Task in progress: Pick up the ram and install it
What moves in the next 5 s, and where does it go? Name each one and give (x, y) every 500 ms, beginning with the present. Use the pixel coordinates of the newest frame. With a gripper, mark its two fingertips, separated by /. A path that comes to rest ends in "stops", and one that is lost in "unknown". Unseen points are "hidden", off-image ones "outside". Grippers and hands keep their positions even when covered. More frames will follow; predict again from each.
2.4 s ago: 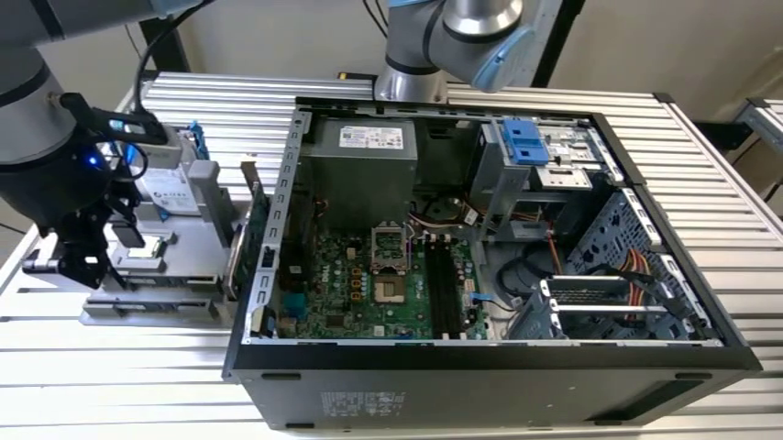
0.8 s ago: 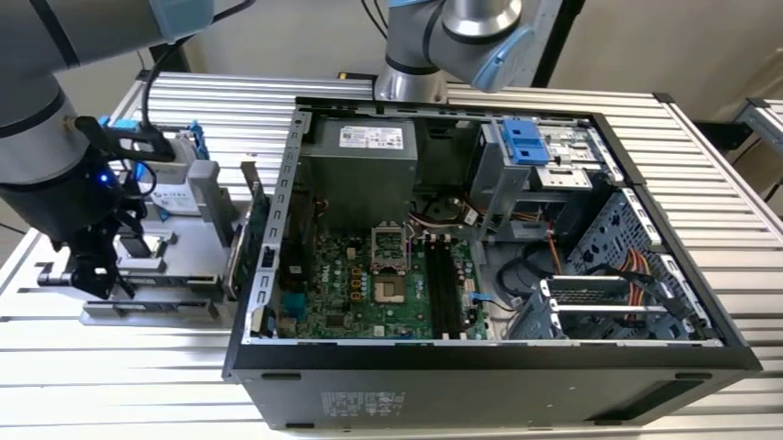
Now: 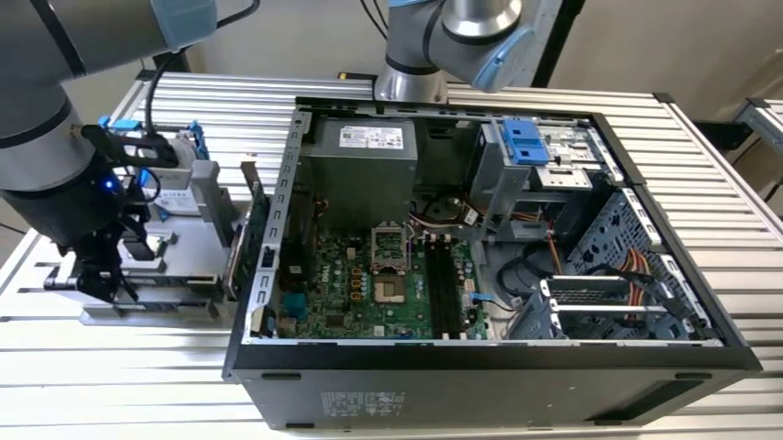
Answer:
gripper: (146, 243)/(119, 309) (150, 245)/(123, 311) (153, 248)/(127, 314) (155, 251)/(129, 317) (157, 256)/(131, 321) (159, 259)/(132, 325) (161, 262)/(134, 327) stops

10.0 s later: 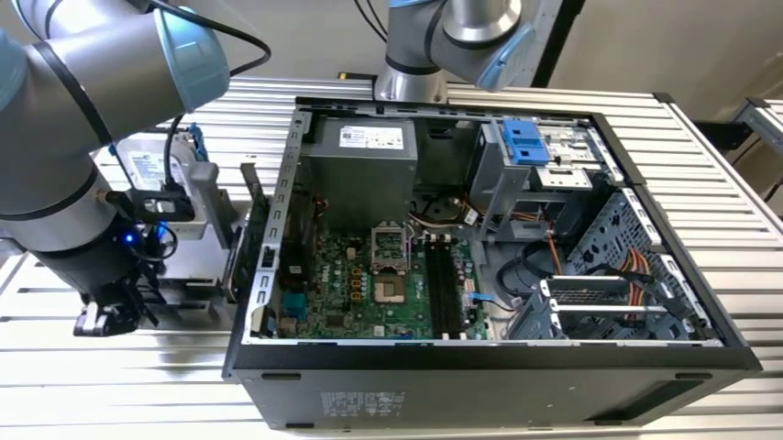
gripper: (162, 278)/(134, 346) (162, 276)/(135, 342) (162, 276)/(135, 342) (154, 312)/(154, 312) (154, 312)/(154, 312) (154, 312)/(154, 312) (153, 310)/(153, 310) (151, 308)/(151, 308) (150, 306)/(150, 306) stops

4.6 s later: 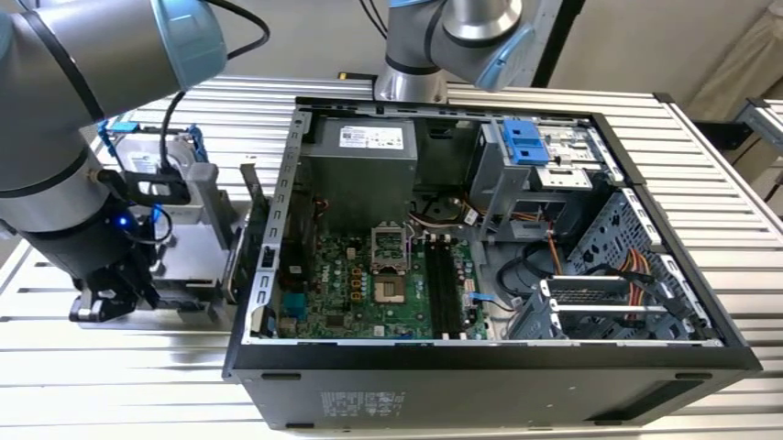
RAM stick: (143, 304) (141, 301) (139, 299) (137, 296) (135, 294) (132, 291) (130, 288) (128, 285) (125, 283) (123, 279) (121, 276)
gripper: (148, 304)/(148, 304) (146, 302)/(146, 302) (145, 300)/(145, 300) (143, 297)/(143, 297) (141, 294)/(141, 294) (139, 291)/(139, 291) (137, 289)/(137, 289) (134, 286)/(134, 286) (132, 282)/(132, 282) (129, 279)/(129, 279) (127, 276)/(127, 276)

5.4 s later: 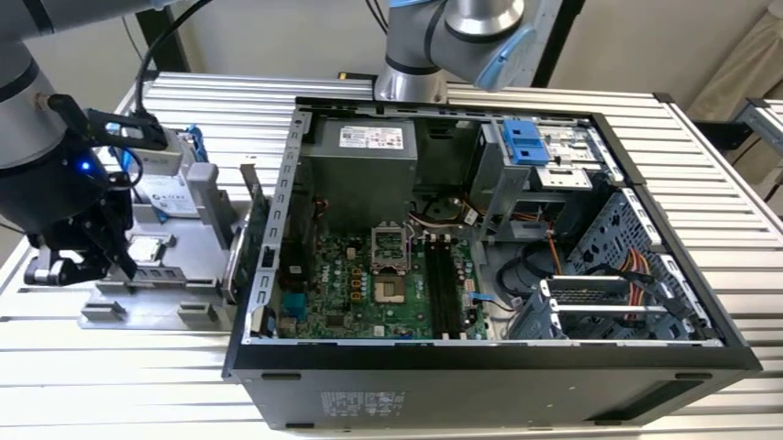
RAM stick: (119, 274) (116, 269) (114, 265) (112, 263) (110, 260) (109, 257) (106, 254) (102, 250) (99, 247) (96, 243) (93, 239)
gripper: (125, 273)/(125, 273) (122, 270)/(122, 270) (120, 267)/(120, 267) (117, 263)/(117, 263) (115, 260)/(115, 260) (112, 257)/(112, 257) (110, 254)/(110, 254) (108, 250)/(108, 250) (105, 247)/(105, 247) (102, 243)/(102, 243) (100, 240)/(100, 240)

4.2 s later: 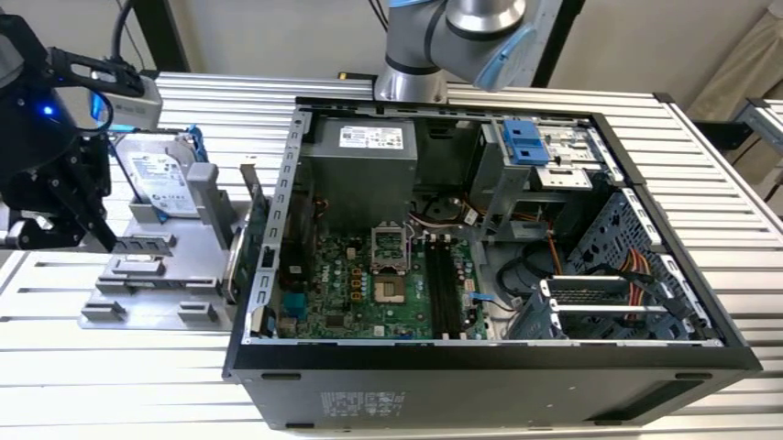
RAM stick: (98, 246) (95, 241) (92, 237) (89, 233) (86, 229) (84, 225) (81, 220) (78, 216) (75, 212) (72, 208) (68, 204)
gripper: (104, 246)/(104, 246) (101, 242)/(101, 242) (98, 238)/(98, 238) (95, 234)/(95, 234) (92, 230)/(92, 230) (89, 225)/(89, 225) (85, 221)/(85, 221) (82, 217)/(82, 217) (79, 212)/(79, 212) (75, 208)/(75, 208) (72, 204)/(72, 204)

